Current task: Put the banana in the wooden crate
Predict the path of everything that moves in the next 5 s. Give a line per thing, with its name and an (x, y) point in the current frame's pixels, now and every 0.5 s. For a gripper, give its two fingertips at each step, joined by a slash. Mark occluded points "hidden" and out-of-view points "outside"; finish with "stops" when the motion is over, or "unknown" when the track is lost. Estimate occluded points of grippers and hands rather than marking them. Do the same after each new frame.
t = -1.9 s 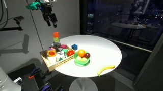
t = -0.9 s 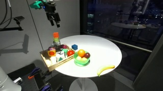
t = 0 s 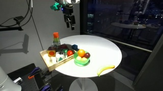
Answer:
gripper: (73, 30)/(68, 28) (82, 37)/(78, 34) (89, 42)/(84, 39) (93, 44)/(88, 41) (93, 43)/(88, 40) (93, 45)/(88, 42) (97, 49)/(91, 45) (102, 56)/(96, 50) (107, 63)/(101, 57) (108, 66)/(102, 59) (108, 68)/(102, 61)

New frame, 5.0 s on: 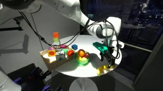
yellow banana: (105, 69) (105, 69) (106, 69) (106, 66) (105, 55) (97, 48) (87, 45) (77, 43) (71, 43) (70, 43) (68, 43)
gripper: (108, 68)/(102, 61) (109, 70)/(103, 64) (109, 71)/(104, 67) (109, 66)/(106, 64) (107, 56)/(104, 54) (99, 48)/(97, 46) (89, 45)/(87, 43) (79, 44)/(78, 42) (72, 45)/(71, 43) (71, 44)/(70, 42) (71, 44)/(70, 43)

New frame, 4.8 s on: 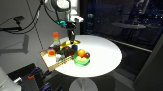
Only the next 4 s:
yellow banana: (70, 43) (67, 44) (63, 47) (60, 51) (57, 53) (54, 54) (51, 56) stops
gripper: (71, 44)/(70, 42) (69, 45)/(68, 43) (65, 46)/(63, 44) (61, 48)/(60, 46) (61, 48)/(58, 45) (62, 47)/(58, 44) (60, 47)/(57, 43) (59, 42)/(55, 39) (58, 37)/(55, 34)

